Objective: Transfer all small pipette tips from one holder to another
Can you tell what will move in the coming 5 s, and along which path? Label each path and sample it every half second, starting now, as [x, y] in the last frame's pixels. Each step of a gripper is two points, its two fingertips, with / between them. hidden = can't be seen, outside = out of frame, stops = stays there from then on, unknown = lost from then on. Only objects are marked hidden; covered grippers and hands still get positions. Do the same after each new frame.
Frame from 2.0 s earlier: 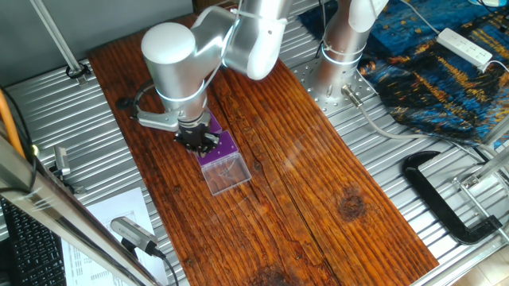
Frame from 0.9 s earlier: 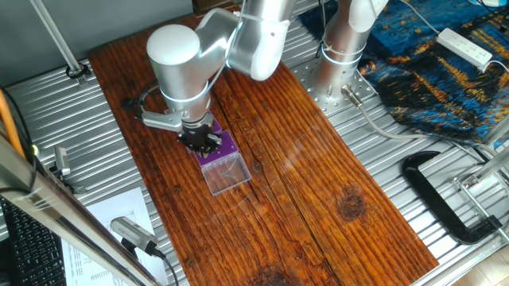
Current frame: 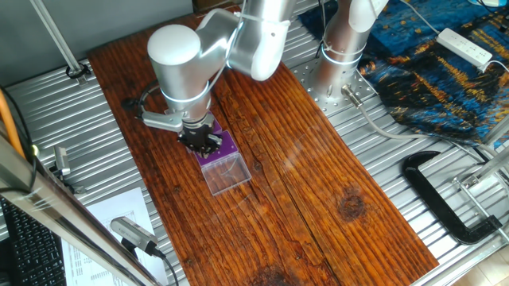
gripper: [205, 156]/[204, 156] [204, 157]/[203, 156] [204, 157]/[203, 157] [204, 157]/[203, 157] [207, 158]/[200, 157] [197, 146]/[191, 145] [191, 130]/[185, 129] [189, 125]/[183, 125] stops

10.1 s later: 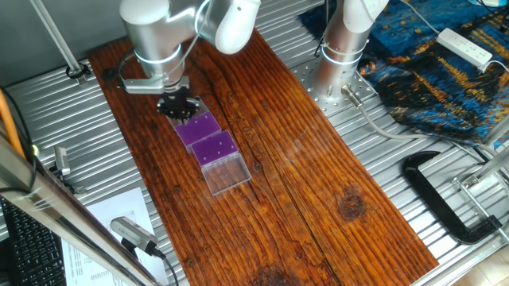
small clear pipette tip: [183, 123] [188, 131] [194, 140] [195, 144] [194, 148] [196, 151] [198, 152] stops
gripper: [184, 123]/[183, 123] [187, 122]/[186, 122] [194, 137]/[193, 137] [196, 142]/[195, 142] [194, 147]/[193, 146] [197, 150]/[196, 150] [198, 150]/[197, 150] [200, 149]/[199, 149] stops

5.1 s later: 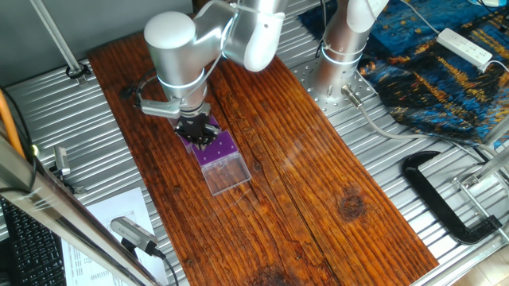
gripper: [202, 148]/[201, 148] [201, 149]/[200, 148] [201, 149]/[200, 149] [201, 149]/[200, 149] [201, 150]/[200, 149] [199, 143]/[192, 143] [189, 135]/[183, 135] [188, 124]/[182, 124] [196, 120]/[190, 120] stops

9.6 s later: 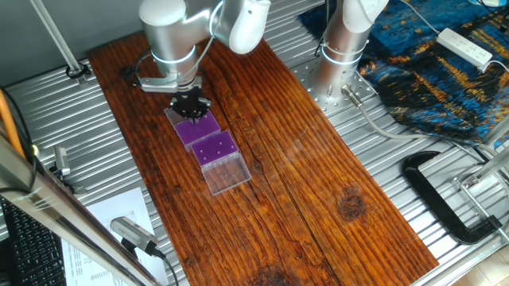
small clear pipette tip: [195, 122] [193, 121] [192, 118] [195, 125] [192, 136] [192, 141] [194, 142] [197, 142] stops
gripper: [195, 122]/[194, 122] [194, 120]/[193, 120] [194, 117]/[193, 117] [196, 122]/[195, 122] [192, 137]/[191, 137] [193, 139]/[192, 139] [197, 139]/[196, 139] [198, 140]/[197, 140] stops

